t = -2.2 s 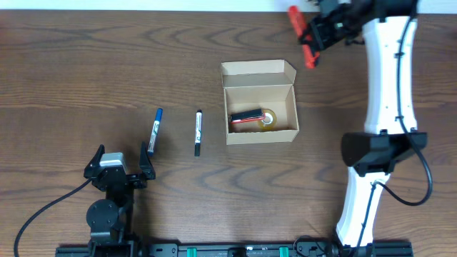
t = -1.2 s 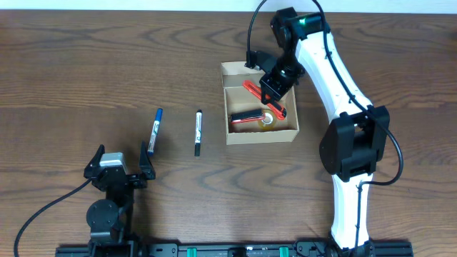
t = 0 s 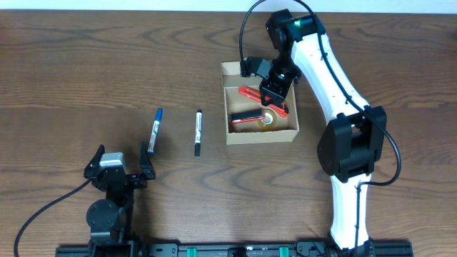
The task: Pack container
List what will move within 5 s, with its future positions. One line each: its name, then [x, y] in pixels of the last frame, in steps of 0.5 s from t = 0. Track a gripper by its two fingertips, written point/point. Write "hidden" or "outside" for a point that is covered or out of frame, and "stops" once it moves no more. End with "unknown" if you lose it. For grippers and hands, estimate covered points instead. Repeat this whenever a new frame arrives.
robot's left gripper: [105, 147]/[143, 144] [105, 147]/[143, 144] [105, 147]/[143, 144] [105, 147]/[143, 144] [105, 147]/[143, 144] [105, 147]/[143, 144] [105, 147]/[143, 144] [105, 147]/[143, 144] [105, 147]/[143, 144] [105, 147]/[143, 144] [116, 140]/[154, 143]
robot's right gripper: [268, 102]/[268, 102] [267, 102]/[267, 102] [265, 107]/[265, 107] [264, 115]/[266, 105] [263, 116]/[267, 100] [266, 97]/[268, 90] [309, 43]/[309, 43] [398, 44]/[398, 44] [429, 69]/[448, 70] [417, 73]/outside [417, 73]/outside

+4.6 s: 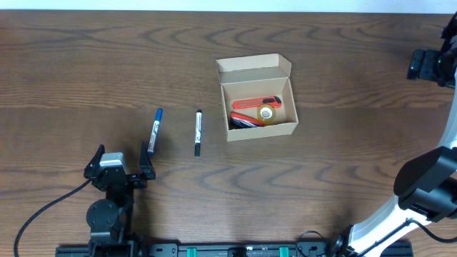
robot's left gripper: [105, 147]/[143, 144] [121, 135]/[160, 143] [118, 140]/[161, 152] [98, 92]/[144, 101] [107, 117]/[144, 114] [125, 111]/[161, 111] [135, 119]/[167, 120] [145, 120]/[175, 124] [140, 127]/[169, 130] [133, 127]/[163, 130] [134, 132]/[163, 134]

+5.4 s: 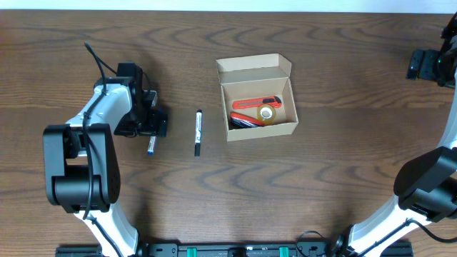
blue-capped marker: [155, 131] [155, 131] [155, 131] [155, 131] [156, 131] [168, 105] [184, 73] [237, 66] [252, 73] [256, 96] [255, 104]
robot's left gripper: [135, 134]/[164, 136] [144, 132]/[174, 137] [144, 130]/[173, 135] [144, 129]/[173, 134] [156, 130]/[157, 130] [156, 131]/[157, 131] [189, 63]/[190, 64] [242, 62]/[243, 63] [256, 71]/[256, 71] [259, 93]/[260, 94] [257, 104]/[258, 104]

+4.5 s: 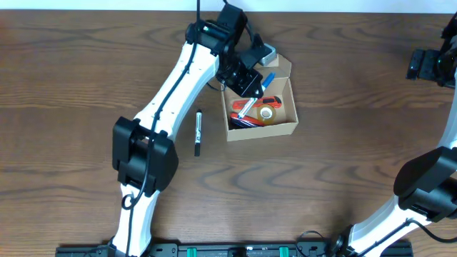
blue-capped marker: [256, 96] [255, 104] [252, 107] [250, 110] stops
robot's left gripper: [259, 93]/[260, 94] [257, 104]/[258, 104] [254, 103]/[255, 104] [250, 110]/[251, 110] [248, 107]/[255, 111] [255, 83]/[260, 87] [186, 55]/[201, 59] [166, 31]/[185, 35] [165, 82]/[182, 85] [172, 113]/[185, 112] [189, 121]/[198, 120]

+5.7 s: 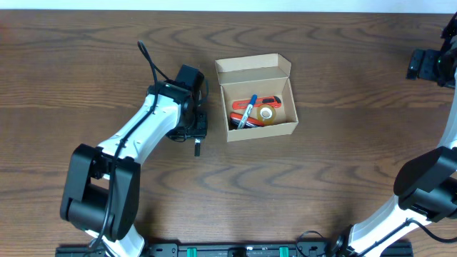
black-capped marker: [198, 133] [198, 133] [198, 133] [200, 133] [197, 127] [202, 76] [245, 61] [259, 81] [259, 98] [257, 109] [257, 111]
robot's left gripper: [189, 135]/[202, 135] [188, 140]/[200, 140] [193, 140]/[205, 141] [199, 143]/[200, 143] [195, 141]/[196, 141] [196, 78]/[197, 78] [245, 65]/[246, 66] [261, 85]/[262, 85] [252, 105]/[253, 106] [252, 117]/[253, 117] [252, 117]/[253, 117]

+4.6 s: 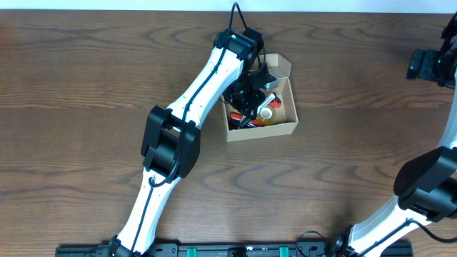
robot's left gripper: [252, 117]/[253, 117] [252, 117]/[253, 117] [252, 116]/[253, 117] [253, 116]/[254, 116] [251, 114]/[256, 118] [250, 110]/[257, 116] [240, 54]/[249, 60] [157, 25]/[171, 26] [147, 48]/[150, 47] [176, 65]/[176, 65] [183, 70]/[184, 69]
robot's right gripper: [417, 73]/outside [417, 73]/outside [417, 73]/outside [417, 73]/outside [417, 73]/outside [417, 73]/outside [417, 73]/outside [418, 67]/outside [399, 30]/[417, 38] [367, 43]/[367, 43] [316, 52]/[316, 52]

